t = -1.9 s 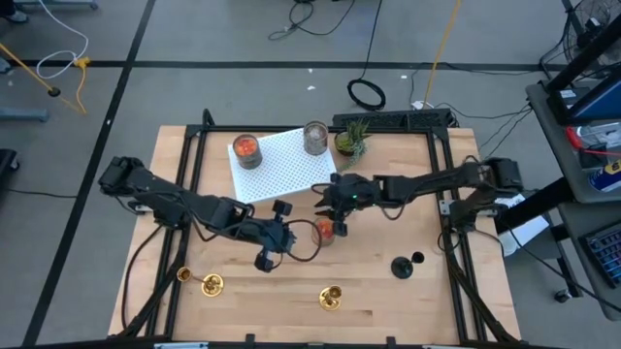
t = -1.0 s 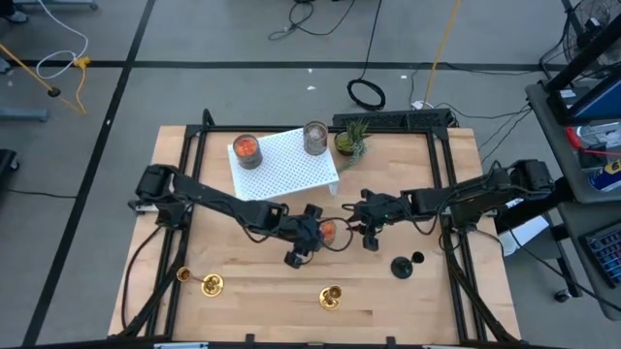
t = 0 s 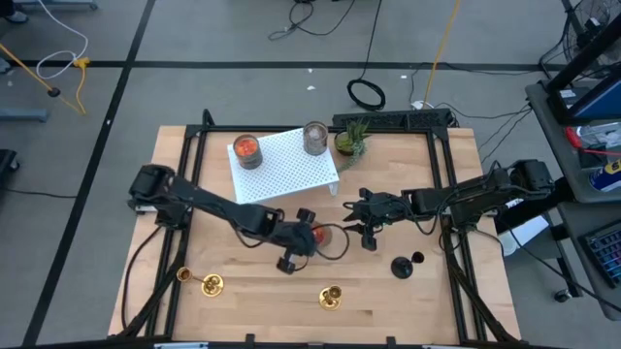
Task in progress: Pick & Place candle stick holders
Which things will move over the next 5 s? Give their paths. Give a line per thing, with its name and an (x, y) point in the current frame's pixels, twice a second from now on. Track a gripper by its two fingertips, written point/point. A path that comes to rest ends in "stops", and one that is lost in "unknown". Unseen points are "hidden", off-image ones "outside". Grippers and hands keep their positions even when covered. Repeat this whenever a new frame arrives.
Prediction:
glass jar with orange candle: (318, 235) (304, 203) (288, 154) (286, 145) (281, 143) stops
gold candlestick holder: (331, 297) (331, 297) (331, 297) (331, 297) (331, 297) (331, 297) (331, 297) (331, 297) (331, 297) (332, 273) (328, 207)
robot's left gripper: (314, 245)/(313, 245) (301, 210)/(301, 210) (292, 158)/(292, 159) (291, 152)/(291, 152) (287, 144)/(289, 148) (284, 142)/(286, 148) (270, 165)/(271, 171) (264, 178)/(265, 185) (261, 180)/(262, 187) (260, 178)/(262, 184) (260, 183)/(261, 190)
robot's right gripper: (343, 227)/(343, 220) (342, 227)/(342, 220) (342, 227)/(342, 220) (344, 227)/(343, 221) (342, 227)/(342, 220) (344, 246)/(341, 238) (347, 275)/(340, 261) (342, 302)/(332, 290) (331, 304)/(324, 296) (326, 293)/(325, 292) (323, 200)/(323, 199)

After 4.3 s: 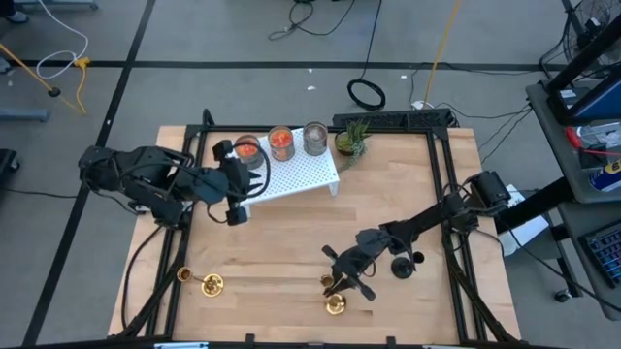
gold candlestick holder: (333, 295) (329, 228) (322, 158) (318, 151) stops
robot's left gripper: (261, 176)/(262, 183) (260, 182)/(261, 189) (260, 181)/(261, 188) (260, 181)/(261, 188) (258, 182)/(260, 189) (237, 210)/(238, 217) (225, 228)/(225, 234) (207, 227)/(207, 234) (194, 244)/(194, 251) (190, 263)/(188, 269) (194, 273)/(191, 279)
robot's right gripper: (326, 296)/(325, 296) (330, 243)/(329, 242) (316, 151)/(316, 150) (311, 144)/(311, 143) (310, 147)/(312, 141) (314, 154)/(317, 144) (326, 165)/(328, 154) (328, 184)/(328, 172) (327, 190)/(327, 178) stops

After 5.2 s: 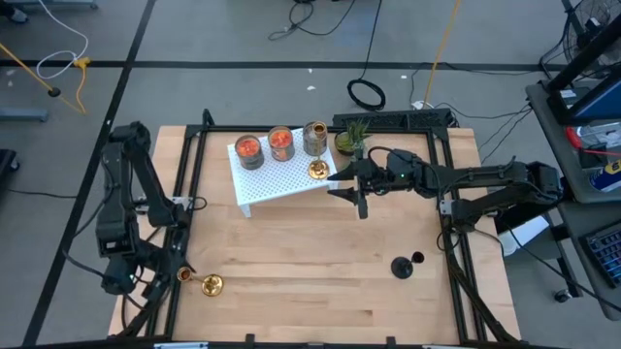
gold candlestick holder: (202, 281) (202, 281) (203, 281) (215, 273) (248, 242) (253, 194) (249, 173) stops
robot's left gripper: (195, 274)/(192, 280) (197, 282)/(194, 288) (205, 278)/(202, 284) (213, 277)/(213, 279) (255, 232)/(255, 233) (254, 184)/(254, 185) (251, 161)/(252, 161) (252, 156)/(253, 158) (252, 157)/(254, 159) (250, 154)/(256, 162) (248, 162)/(254, 171)

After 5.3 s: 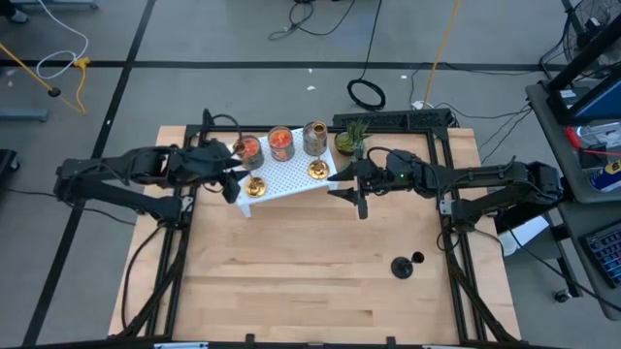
black candlestick holder: (407, 265) (407, 265) (407, 265) (407, 265) (407, 265) (407, 265) (396, 263) (380, 249) (365, 232) (344, 237) (340, 239)
robot's left gripper: (243, 163)/(250, 172) (235, 174)/(240, 184) (236, 189)/(239, 199) (236, 192)/(239, 201) (237, 189)/(240, 198) (239, 189)/(241, 198) (239, 189)/(241, 198) (239, 189)/(241, 198) (239, 189)/(241, 198) (239, 189)/(241, 198) (243, 193)/(246, 202)
robot's right gripper: (327, 190)/(327, 179) (334, 211)/(332, 199) (371, 244)/(366, 232) (400, 267)/(391, 257) (409, 275)/(399, 265) (408, 278)/(399, 270) (404, 275)/(399, 270) (386, 239)/(385, 234) (373, 225)/(372, 219) (340, 232)/(339, 226) (330, 234)/(330, 228)

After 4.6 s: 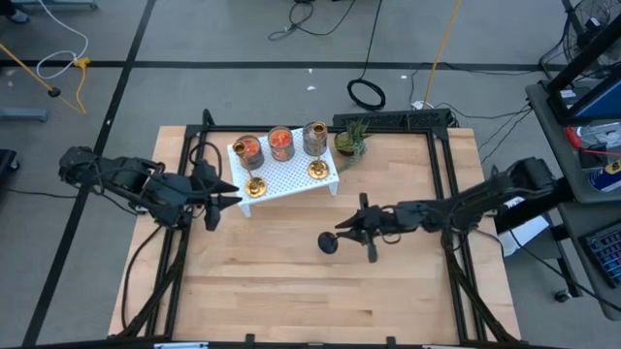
black candlestick holder: (340, 238) (341, 239) (341, 240) (341, 240) (341, 239) (334, 240) (312, 227) (290, 190) (287, 173) stops
robot's right gripper: (336, 233)/(335, 227) (329, 235)/(329, 229) (330, 237)/(329, 228) (335, 247)/(334, 235) (336, 242)/(336, 234) (333, 235)/(333, 234) (311, 227)/(311, 226) (281, 186)/(281, 185) (284, 167)/(285, 167) stops

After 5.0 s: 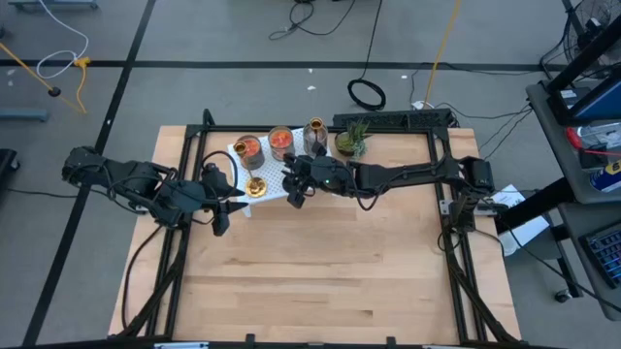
robot's right gripper: (283, 170)/(286, 165) (281, 175)/(285, 166) (284, 171)/(288, 163) (279, 167)/(280, 166) (278, 160)/(278, 160) (278, 161)/(279, 159) (274, 167)/(279, 160) (279, 173)/(285, 164) (284, 175)/(289, 167) (310, 182)/(314, 172) (331, 160)/(336, 153)

